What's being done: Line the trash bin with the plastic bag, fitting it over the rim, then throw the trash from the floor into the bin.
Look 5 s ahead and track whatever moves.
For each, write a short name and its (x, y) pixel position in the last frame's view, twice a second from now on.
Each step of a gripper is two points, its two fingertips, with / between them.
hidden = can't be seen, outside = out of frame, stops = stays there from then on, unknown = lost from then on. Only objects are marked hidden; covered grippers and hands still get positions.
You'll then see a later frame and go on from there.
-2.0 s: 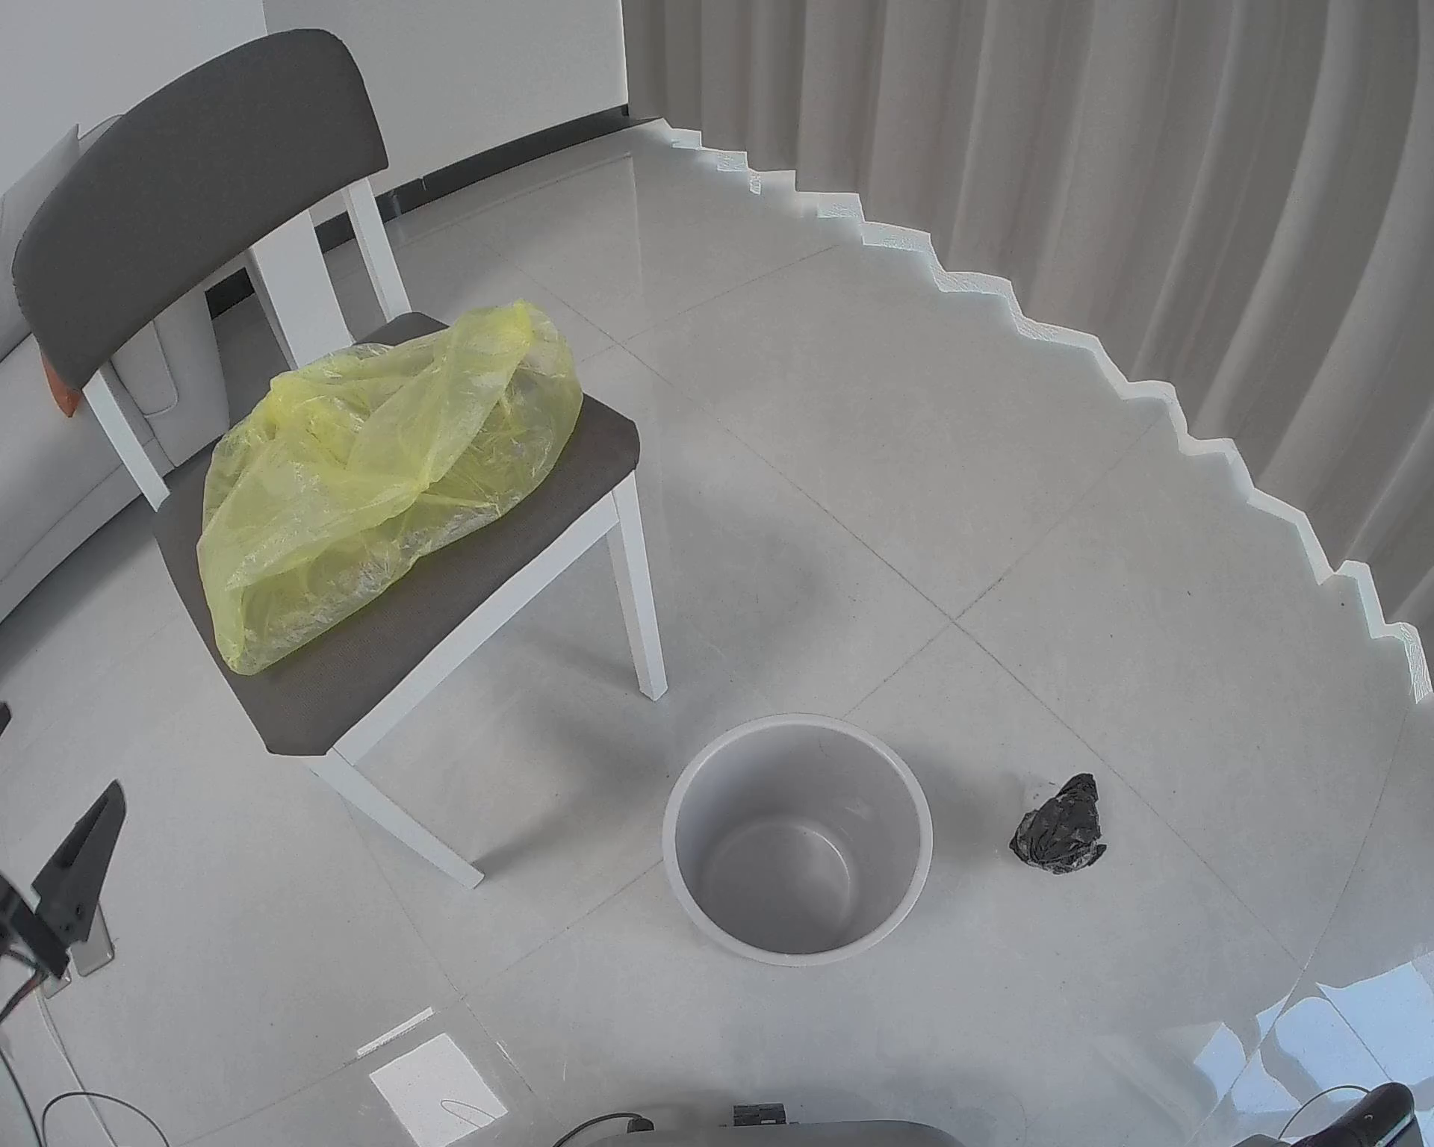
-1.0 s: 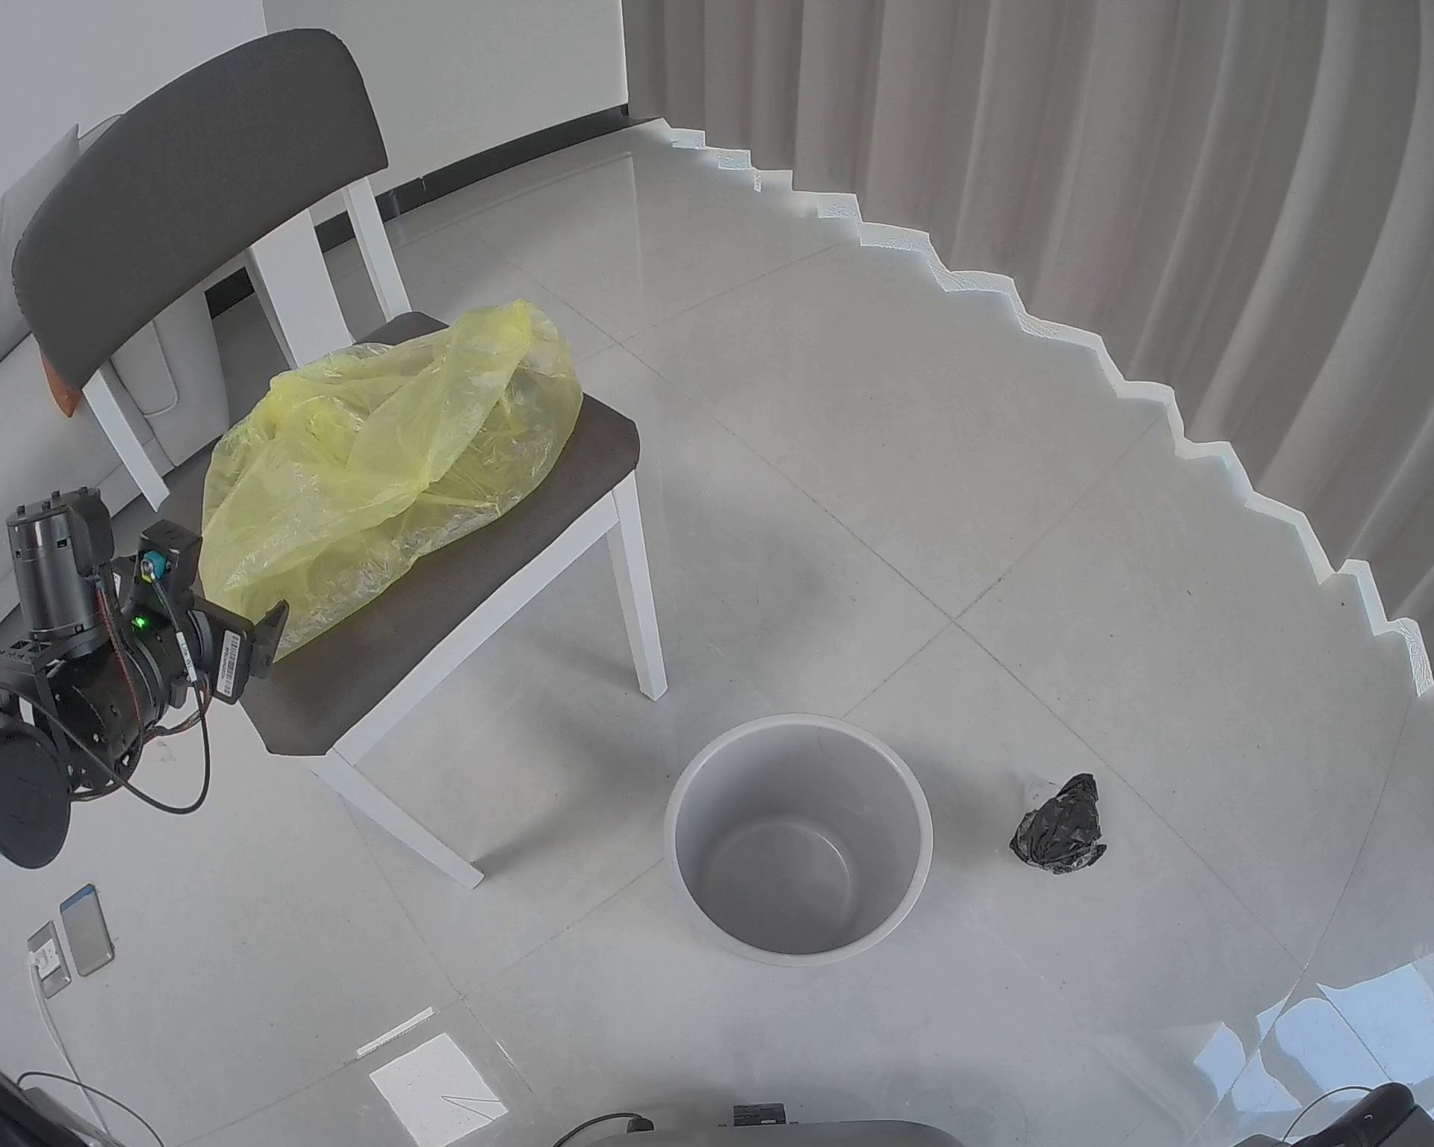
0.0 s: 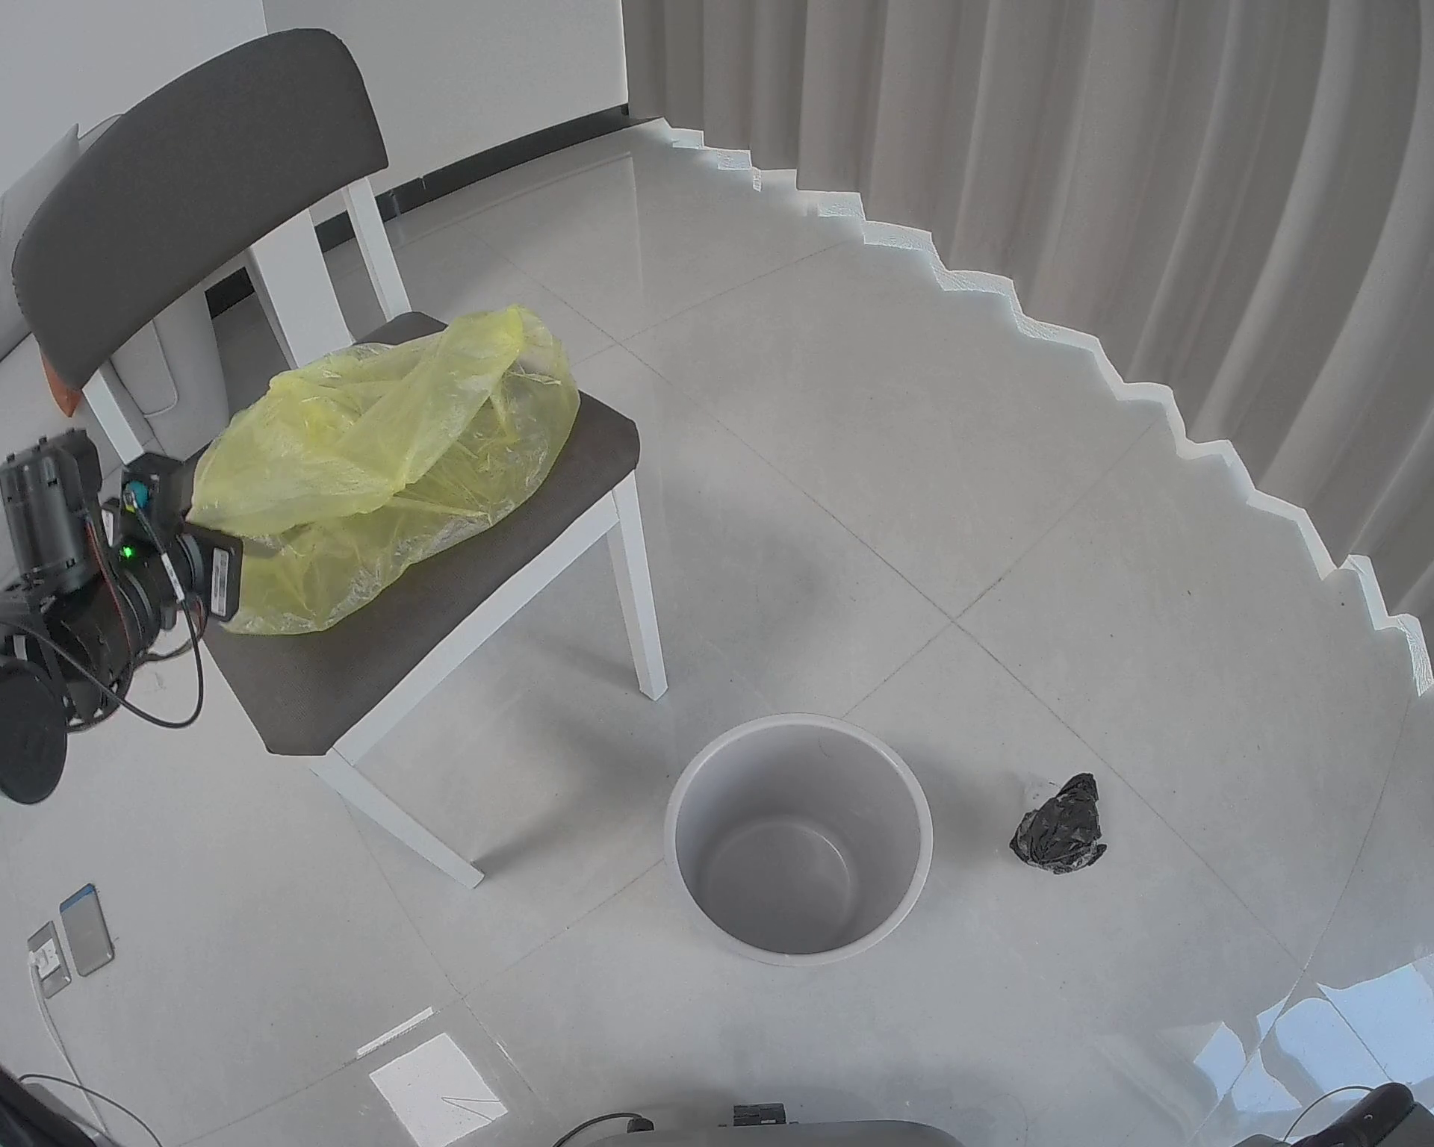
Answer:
yellow plastic bag: (383, 470) (463, 417) (535, 384) (619, 421) (701, 437) (772, 428) (775, 421) (795, 432) (818, 594) (836, 738) (842, 788)
robot's left gripper: (221, 511)/(226, 512) (357, 334)/(363, 341) (367, 267)/(372, 278) (447, 317)/(452, 331) (496, 261)/(502, 276) (543, 201)/(550, 216) (548, 174)/(555, 188) (512, 208)/(522, 211) (508, 554)/(516, 557) (616, 720)/(623, 723) (673, 797)/(679, 799)
robot's right gripper: outside outside (1292, 336)/(1353, 345) (1192, 343)/(1261, 354) (1061, 369)/(1133, 380) (1019, 490)/(1095, 483) (1048, 519)/(1061, 516) (1067, 502)/(1071, 502) (1057, 539)/(1062, 539) (1006, 645)/(1011, 644) (965, 698)/(969, 698)

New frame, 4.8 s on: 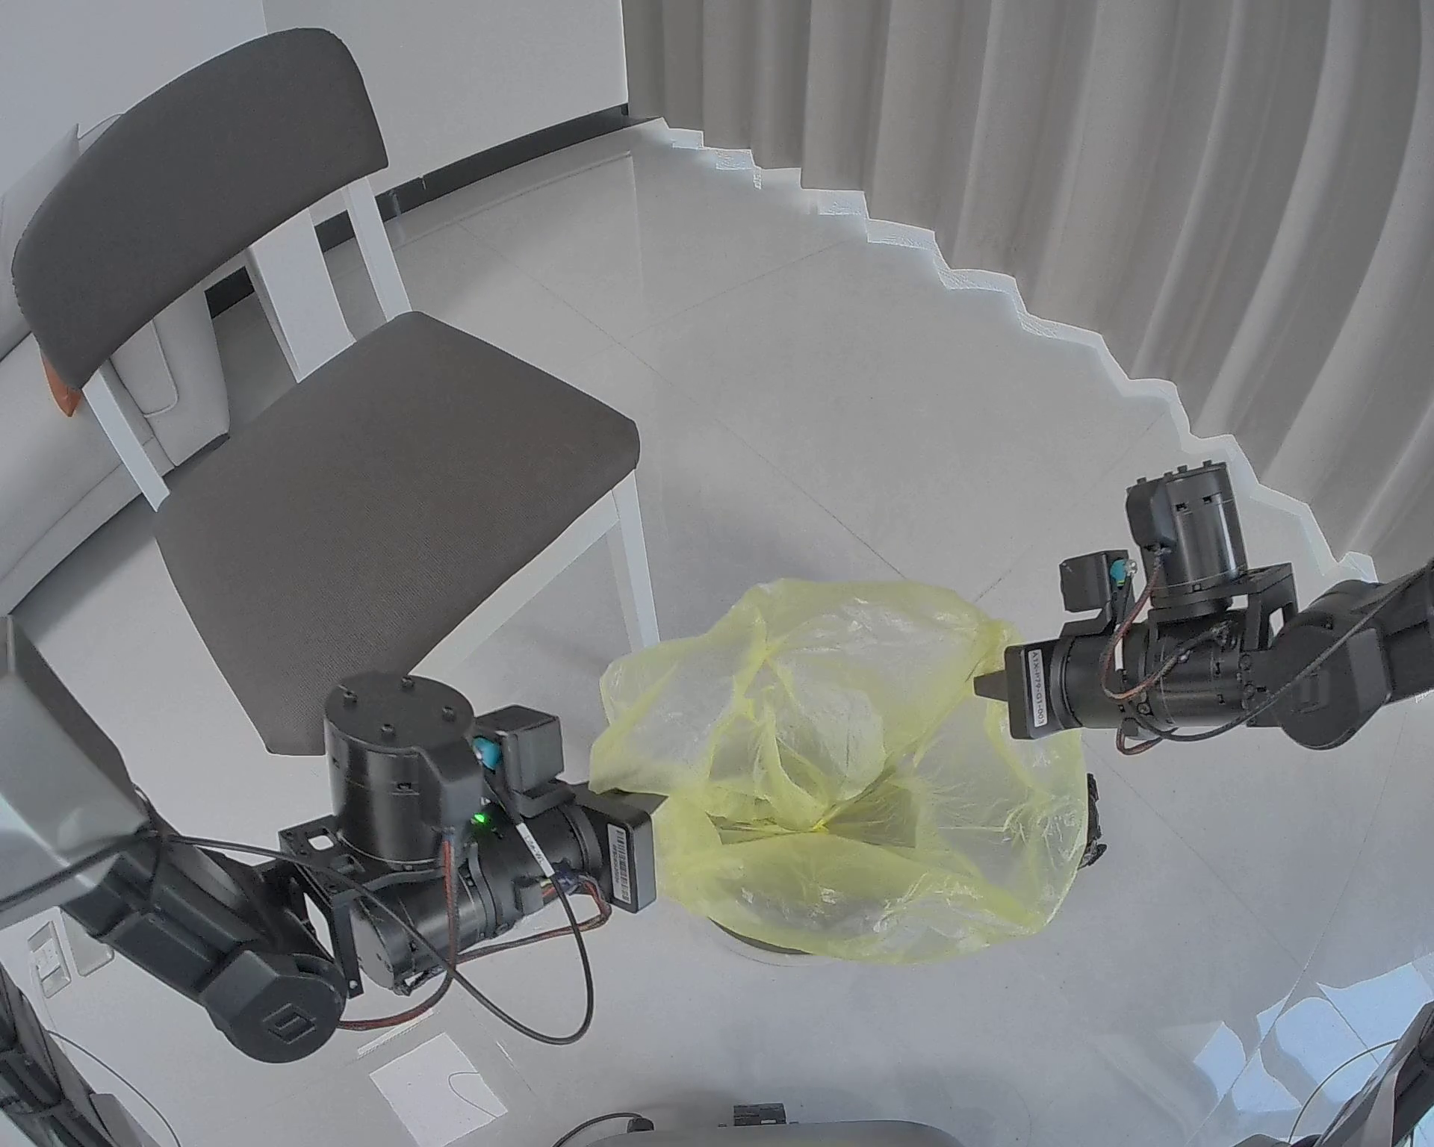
yellow plastic bag: (849, 773) (830, 810) (811, 822) (792, 819) (792, 827) (788, 831) (783, 833) (785, 840) (787, 846) stops
robot's left gripper: (663, 781)/(669, 783) (671, 834)/(678, 836) (672, 861)/(677, 862) (642, 846)/(648, 847) (646, 858)/(651, 859) (634, 853)/(640, 855) (636, 895)/(642, 897) (636, 904)/(642, 905) (659, 918)/(664, 918) (632, 923)/(638, 924) (657, 934)/(662, 935)
robot's right gripper: (979, 682)/(983, 682) (946, 727)/(950, 726) (927, 767)/(931, 766) (899, 733)/(903, 733) (895, 741)/(900, 740) (886, 718)/(965, 710) (912, 758)/(993, 741) (895, 778)/(959, 760) (953, 778)/(957, 777) (948, 783)/(952, 782) (962, 764)/(1039, 746)

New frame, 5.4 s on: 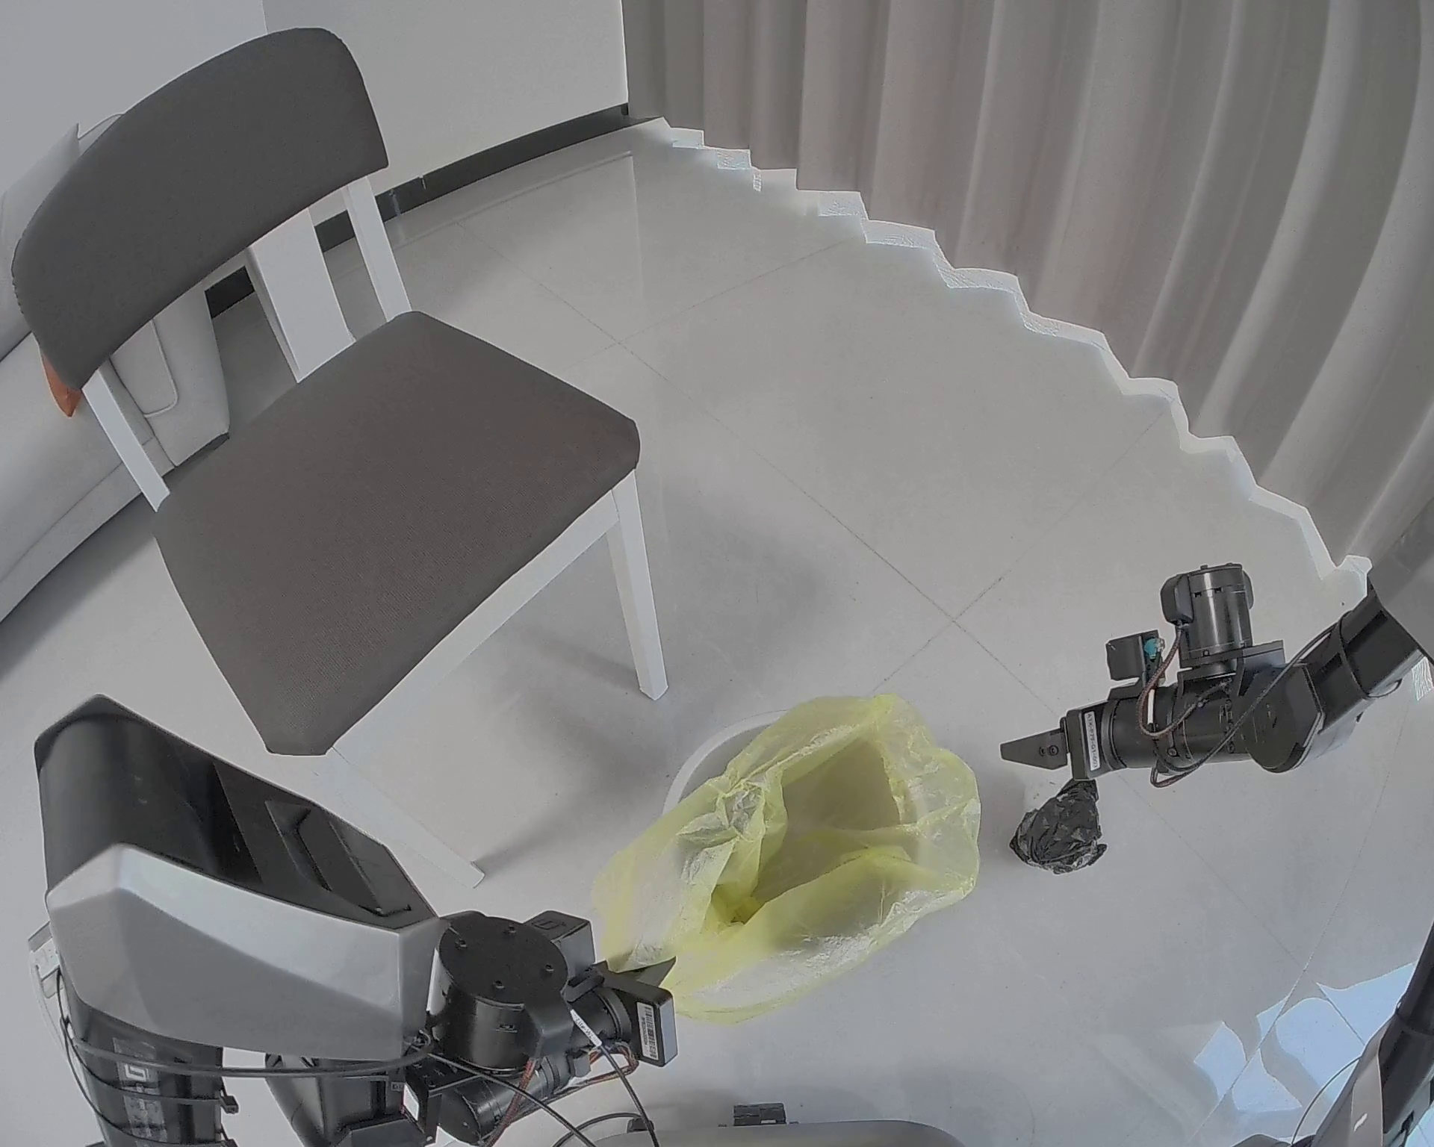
yellow plastic bag: (793, 858) (785, 842) (782, 831) (782, 834) (782, 836) (782, 836) (783, 833) (784, 829) (787, 833) stops
robot's left gripper: (666, 955)/(672, 956) (663, 913)/(669, 914) (637, 880)/(662, 883) (546, 902)/(652, 920) (588, 777)/(697, 796) (652, 756)/(758, 773) (699, 759)/(728, 764) (700, 738)/(705, 739) (692, 745)/(697, 745) (673, 749)/(702, 752) (604, 751)/(704, 753)
robot's right gripper: (1005, 747)/(1081, 727) (1003, 739)/(1080, 718) (1001, 706)/(1077, 685) (1010, 683)/(1086, 663) (1048, 699)/(1123, 678) (1073, 713)/(1147, 692) (1080, 717)/(1152, 697) (1082, 720)/(1154, 700) (1082, 726)/(1152, 706) (1085, 720)/(1155, 702) (1079, 707)/(1148, 692)

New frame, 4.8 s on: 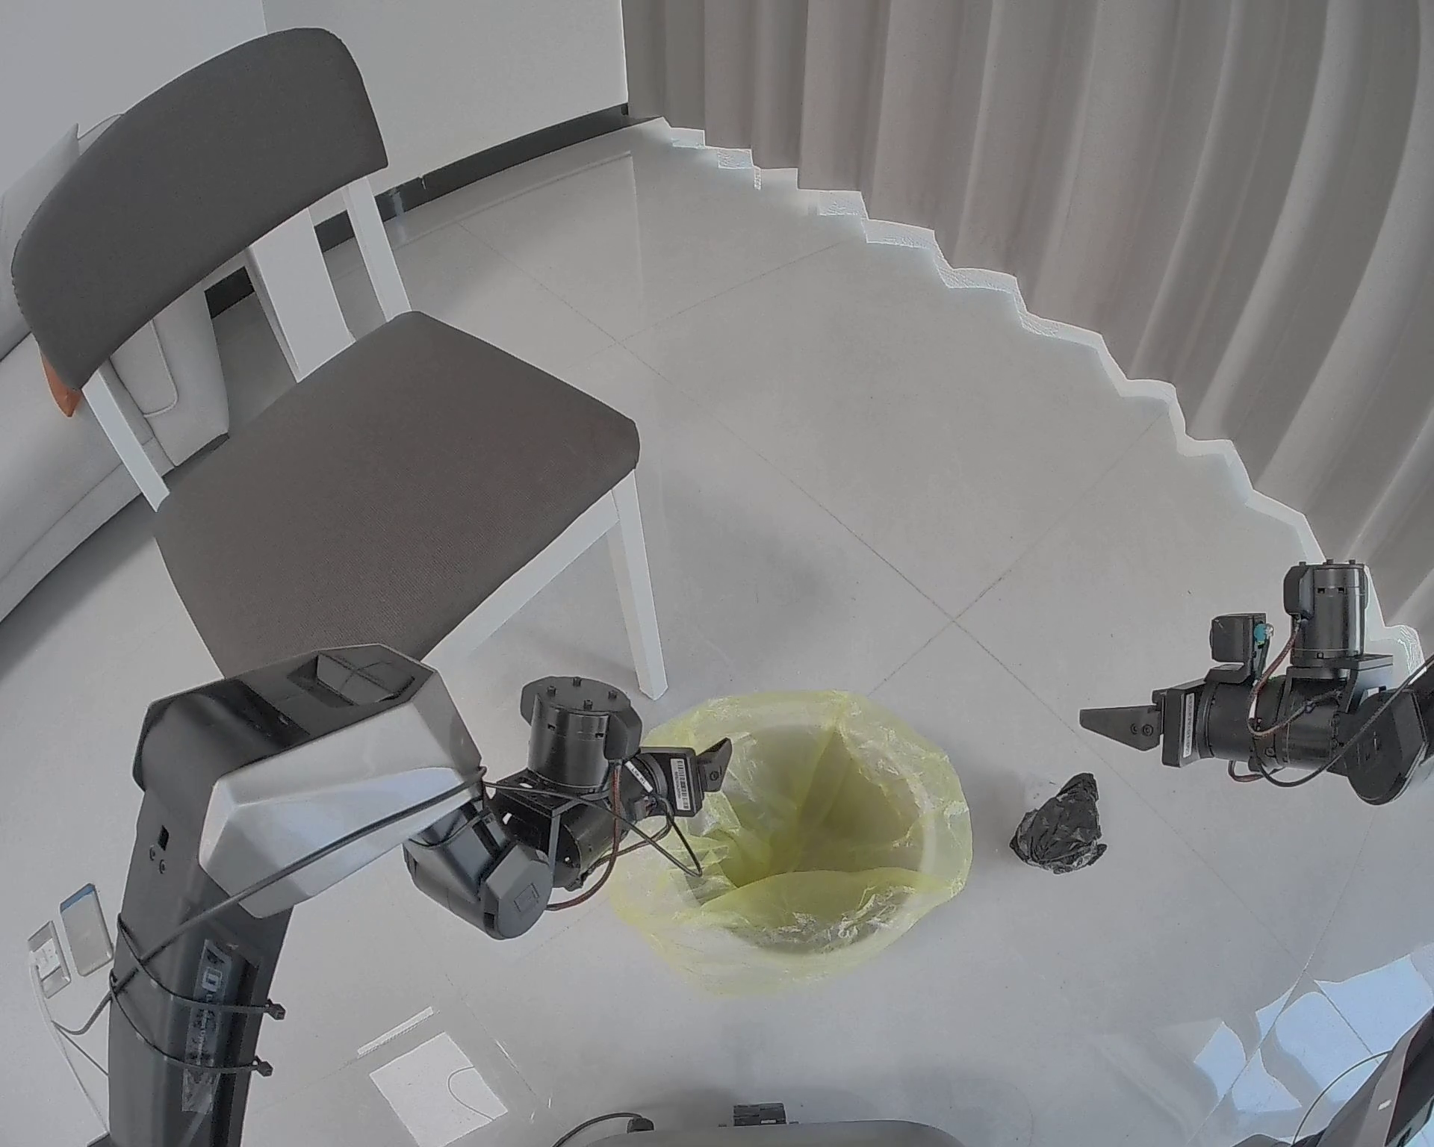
robot's left gripper: (625, 747)/(724, 751) (559, 797)/(662, 807) (531, 842)/(633, 871) (560, 833)/(656, 863) (562, 833)/(657, 862) (558, 824)/(656, 852) (561, 841)/(658, 871) (562, 844)/(657, 873) (566, 844)/(661, 873) (573, 842)/(667, 872) (575, 836)/(669, 865)
robot's right gripper: (1085, 713)/(1155, 697) (1062, 709)/(1131, 697) (1025, 713)/(1092, 704) (999, 713)/(1066, 705) (953, 741)/(1019, 729) (915, 776)/(982, 761) (913, 799)/(979, 787) (948, 794)/(1015, 782) (962, 800)/(1031, 772) (951, 835)/(1019, 796) (948, 845)/(1014, 809)

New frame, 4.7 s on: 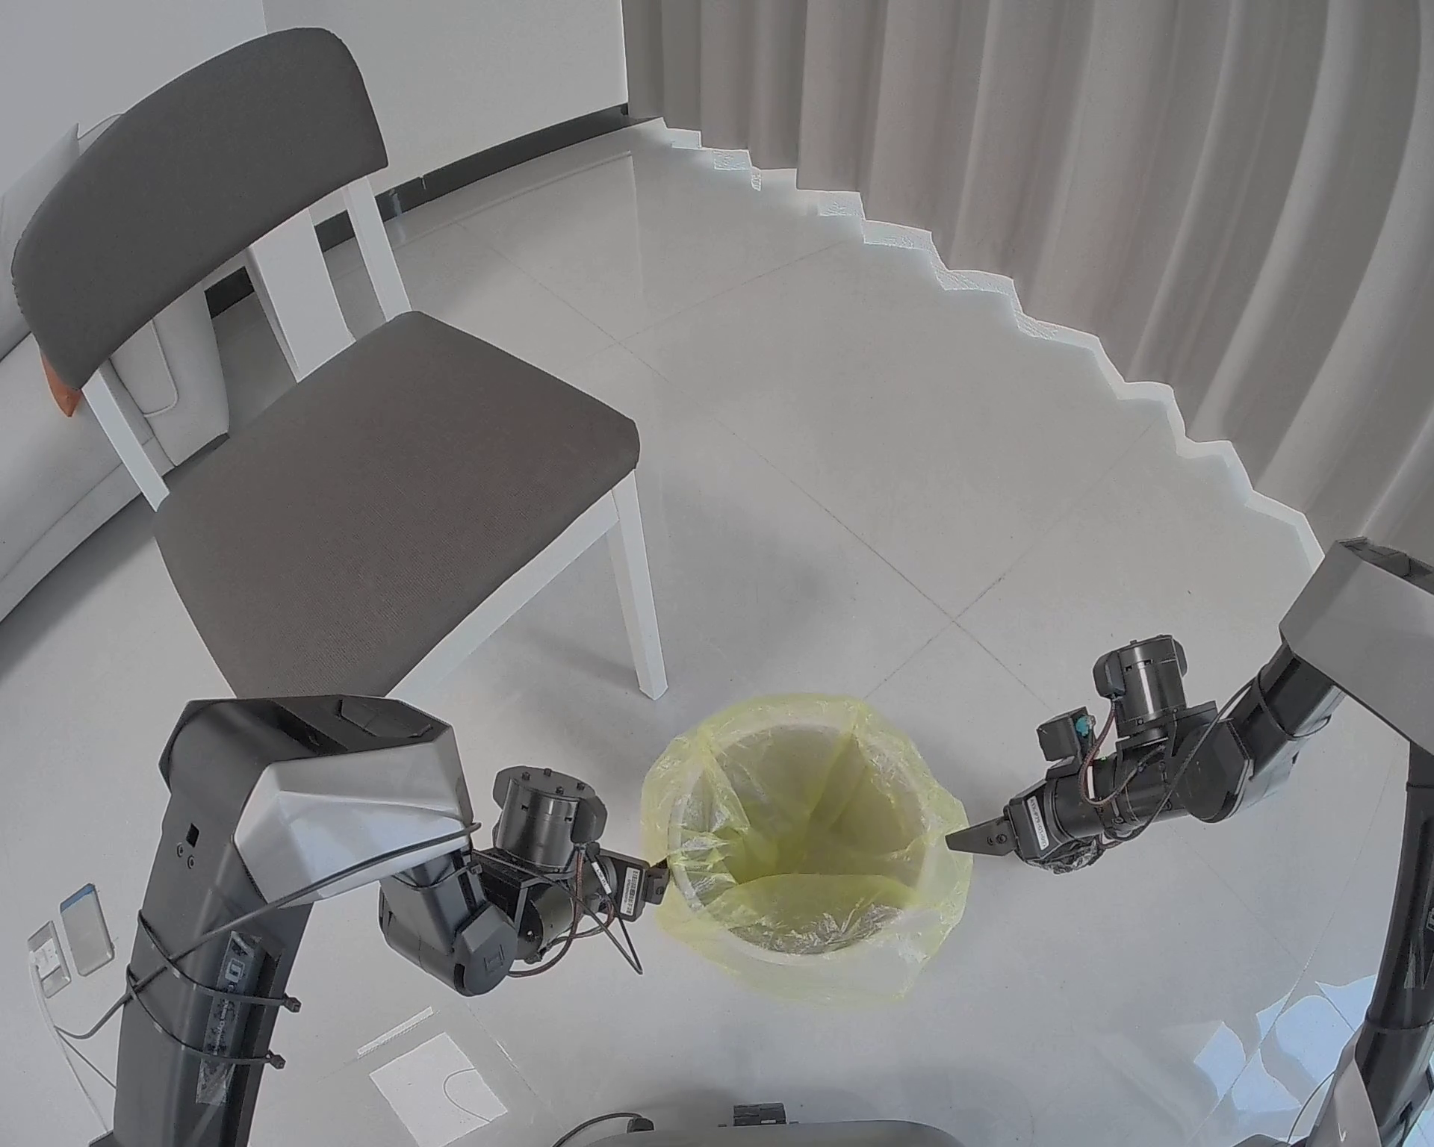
robot's left gripper: (575, 838)/(669, 867) (575, 834)/(669, 862) (568, 788)/(664, 813) (569, 800)/(663, 825) (554, 847)/(647, 877) (499, 819)/(597, 844) (571, 796)/(677, 831) (710, 695)/(802, 771) (751, 731)/(818, 815) (762, 820)/(813, 914) (749, 764)/(815, 859)
robot's right gripper: (952, 838)/(1020, 800) (949, 854)/(1014, 819) (950, 857)/(1014, 824) (948, 862)/(1012, 829) (948, 862)/(1012, 830) (986, 851)/(1050, 816) (950, 854)/(1019, 798) (1043, 845)/(1114, 793) (1084, 843)/(1155, 792) stops

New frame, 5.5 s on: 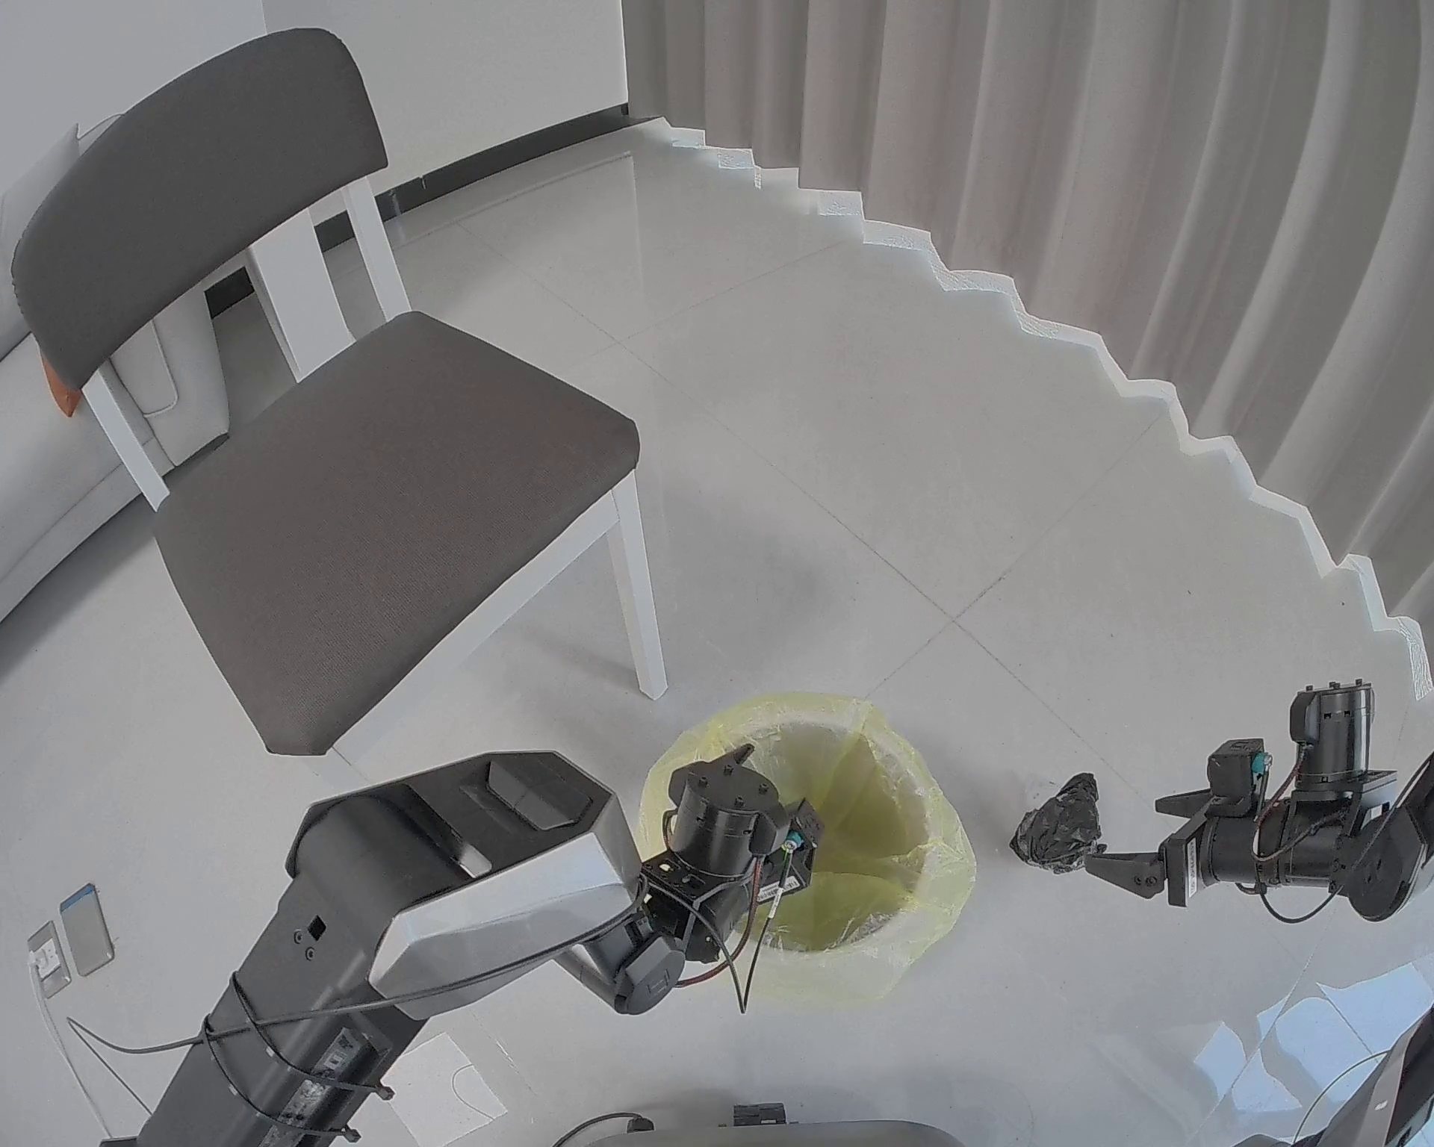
robot's left gripper: (752, 755)/(806, 842) (760, 814)/(804, 909) (711, 745)/(804, 822) (580, 705)/(712, 771) (272, 691)/(404, 749) (81, 833)/(189, 892) (6, 847)/(100, 915) (16, 702)/(106, 740) (157, 631)/(271, 660) (289, 652)/(422, 690) (309, 683)/(443, 727)
robot's right gripper: (1089, 858)/(1158, 807) (1090, 857)/(1159, 807) (1099, 845)/(1166, 797) (1172, 769)/(1240, 721) (1290, 853)/(1351, 781) (1330, 1029)/(1385, 926) (1363, 1034)/(1405, 914) (1318, 799)/(1352, 736) (1126, 690)/(1193, 676) (1091, 758)/(1163, 745) (1046, 788)/(1114, 775)

